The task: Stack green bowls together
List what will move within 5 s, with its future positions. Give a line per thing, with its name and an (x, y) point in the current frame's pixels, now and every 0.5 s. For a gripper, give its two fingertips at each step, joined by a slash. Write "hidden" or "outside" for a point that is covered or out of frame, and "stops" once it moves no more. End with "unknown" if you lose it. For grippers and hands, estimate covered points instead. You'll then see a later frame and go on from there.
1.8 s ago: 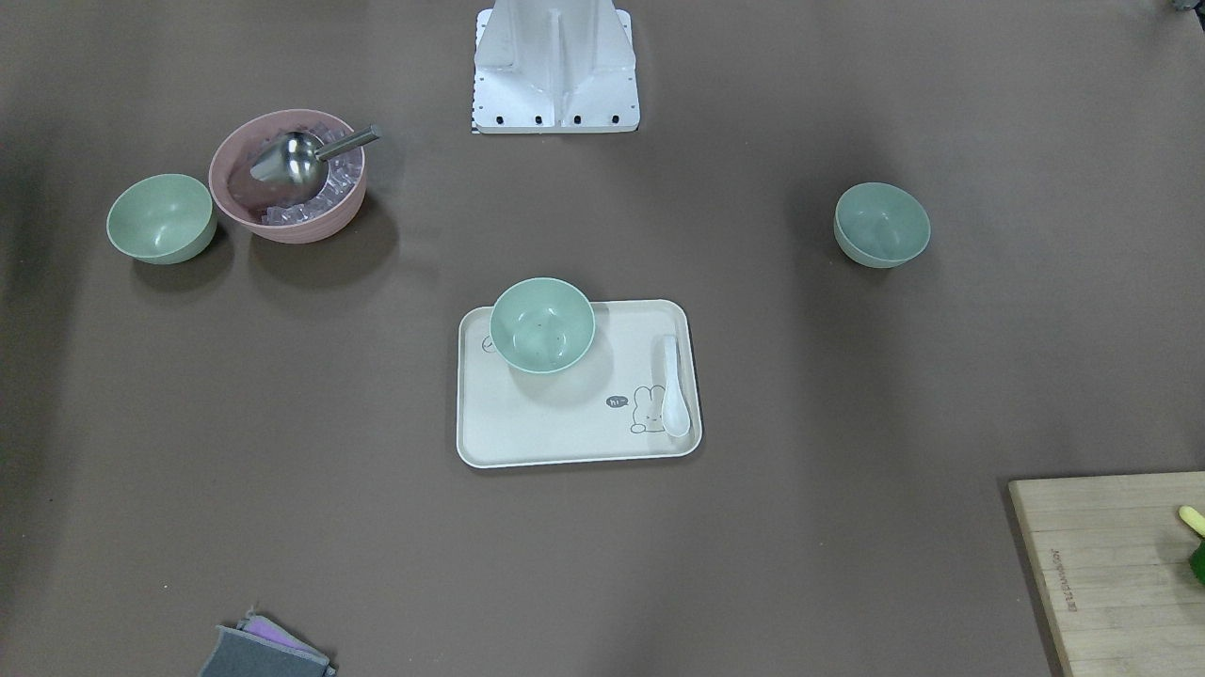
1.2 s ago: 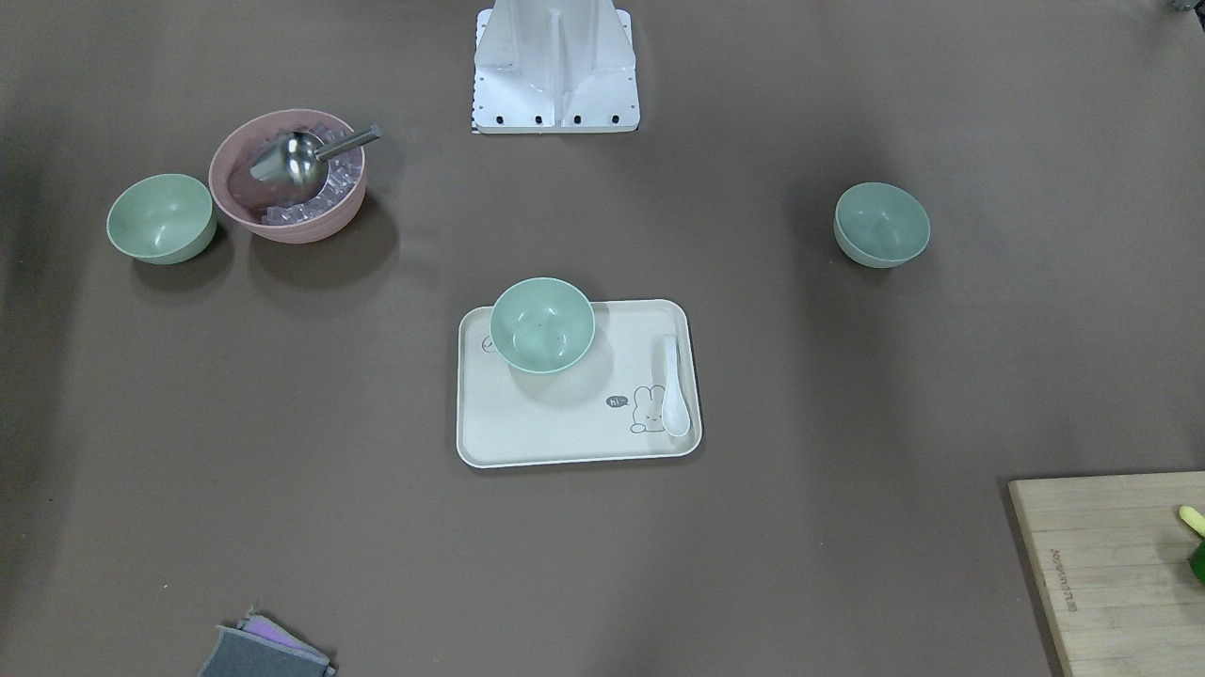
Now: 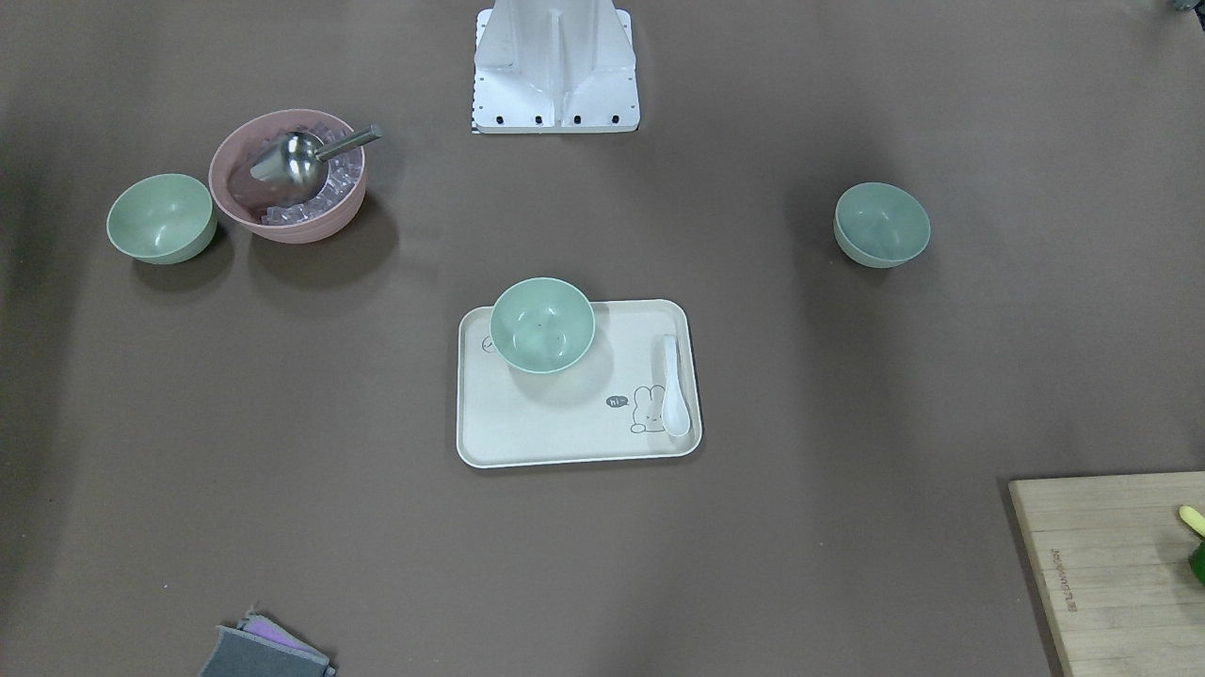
robot's left gripper: outside outside outside outside/(1195, 271) (1169, 305)/(1097, 287) (1056, 302)/(993, 285) (1008, 270)/(952, 253) (972, 252)/(920, 236) (941, 247)/(899, 234) (912, 237)/(910, 236) (919, 241)/(917, 240)

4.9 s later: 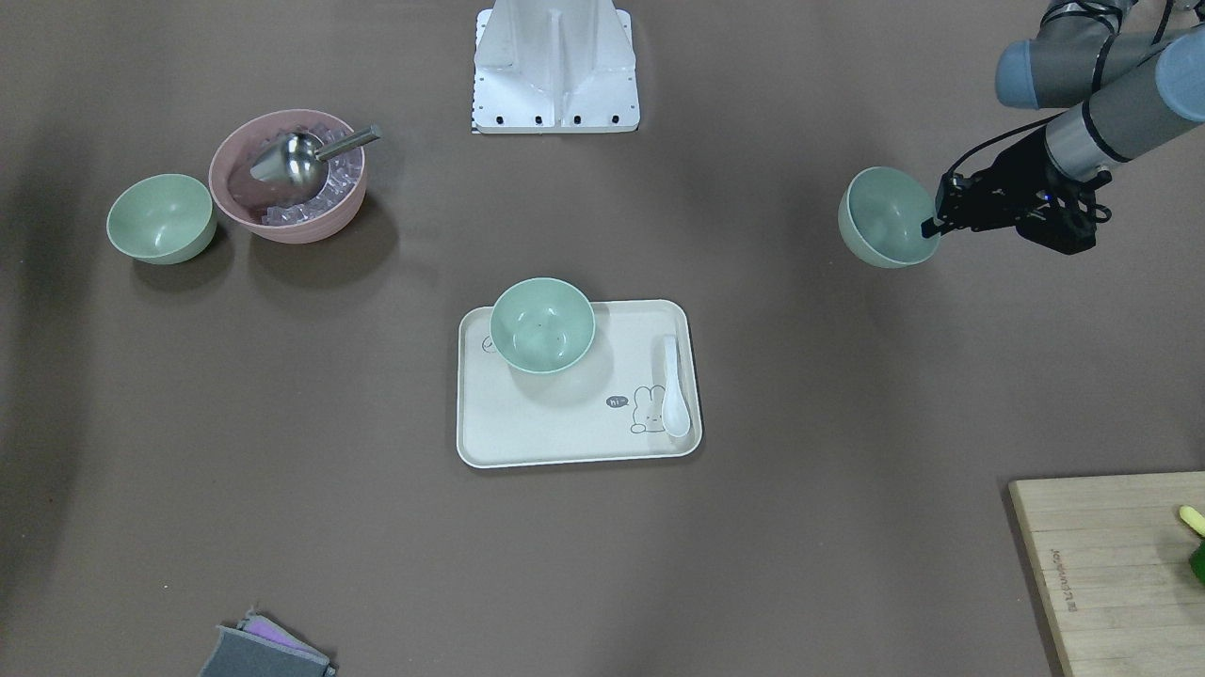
green bowl: (889, 218) (839, 242) (805, 258) (800, 259) (800, 259) (800, 260) (796, 260) (791, 261) (688, 273) (570, 285) (545, 300)
green bowl: (162, 218) (162, 218) (162, 218) (162, 218) (162, 218) (160, 219) (137, 226) (114, 234) (85, 251) (56, 268) (56, 273)
robot's left gripper: (923, 235)/(920, 234) (870, 263)/(867, 263) (846, 265)/(843, 264) (843, 265)/(841, 265) (843, 265)/(840, 265) (843, 265)/(840, 264) (844, 265)/(841, 265) (838, 267)/(835, 267) (730, 278)/(728, 278) (618, 286)/(615, 286) (587, 303)/(585, 303)
robot's right gripper: outside outside (39, 238)/outside (108, 237)/(43, 243) (143, 230)/(79, 237) (161, 226)/(111, 233) (146, 228)/(142, 229) (85, 239)/(81, 239) (27, 257)/(23, 257) (19, 275)/(16, 276) (21, 279)/(17, 280)

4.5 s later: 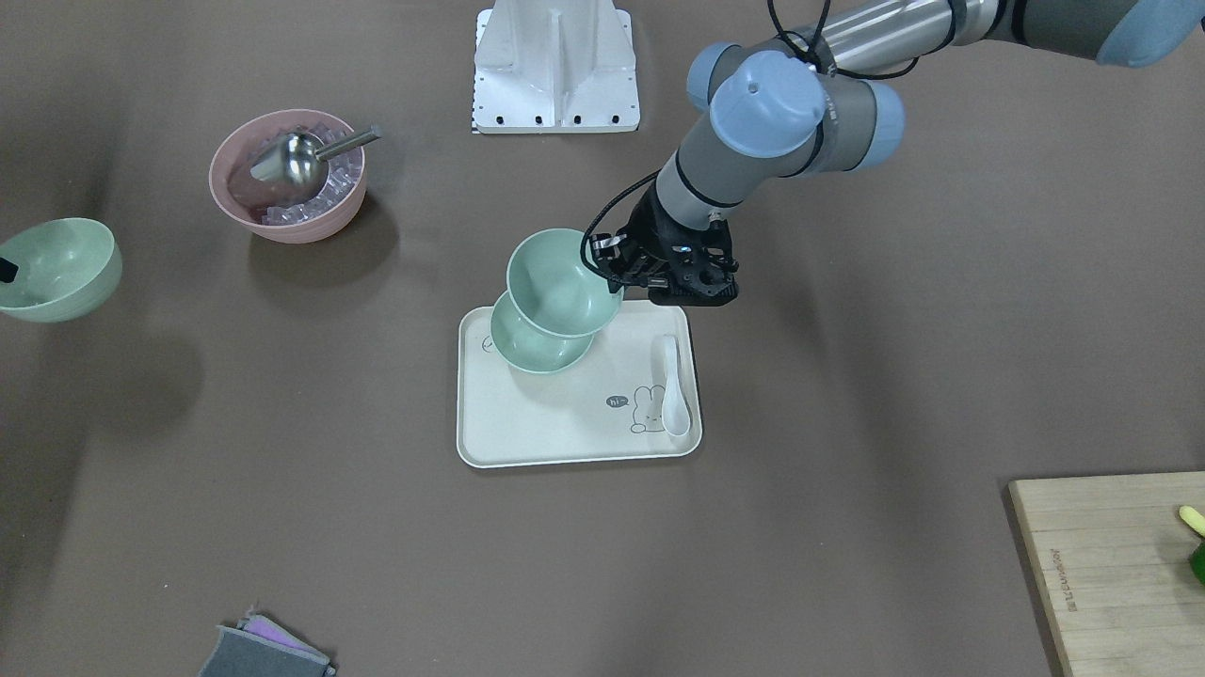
green bowl: (565, 286) (544, 301) (538, 309) (540, 314) stops
green bowl: (55, 269) (56, 273) (59, 275) (63, 276) (66, 276) (163, 278) (318, 280) (462, 289) (505, 291) (534, 293) (537, 304)
robot's left gripper: (616, 287)/(613, 287) (587, 303)/(584, 303) (587, 307)/(585, 307) (585, 308)/(582, 308) (614, 310)/(562, 308) (680, 314)/(617, 312) (752, 307)/(690, 302) (762, 307)/(702, 303) stops
robot's right gripper: (19, 276)/(16, 276) (21, 279)/(17, 280) (22, 280)/(18, 281) (23, 279)/(19, 280) (29, 279)/(26, 280) (76, 293)/(73, 294) (290, 287)/(286, 288) (432, 293)/(429, 293) (478, 304)/(474, 305) (493, 296)/(490, 297) (513, 303)/(480, 309)

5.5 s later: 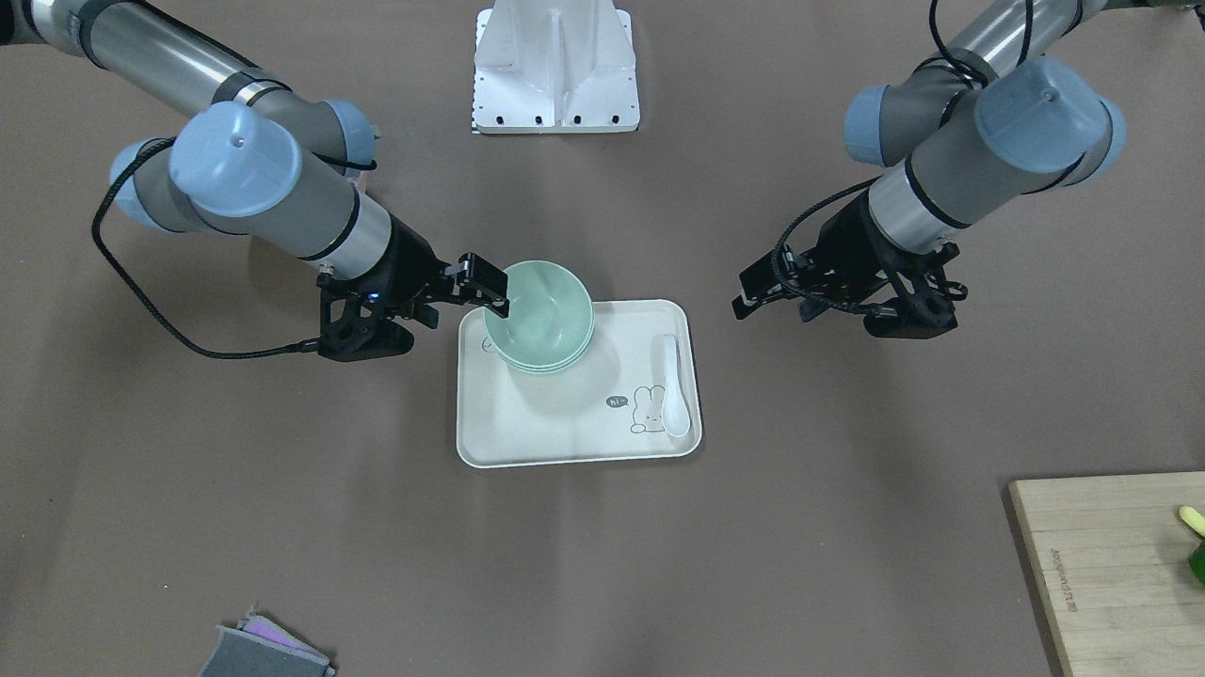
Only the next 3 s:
robot's left gripper: (797, 316)/(738, 312) (961, 342)/(898, 333) (1196, 342)/(1113, 326) outside/(1175, 293) outside outside outside
robot's right gripper: (502, 310)/(438, 320) (311, 352)/(246, 354) (35, 403)/outside outside outside outside outside

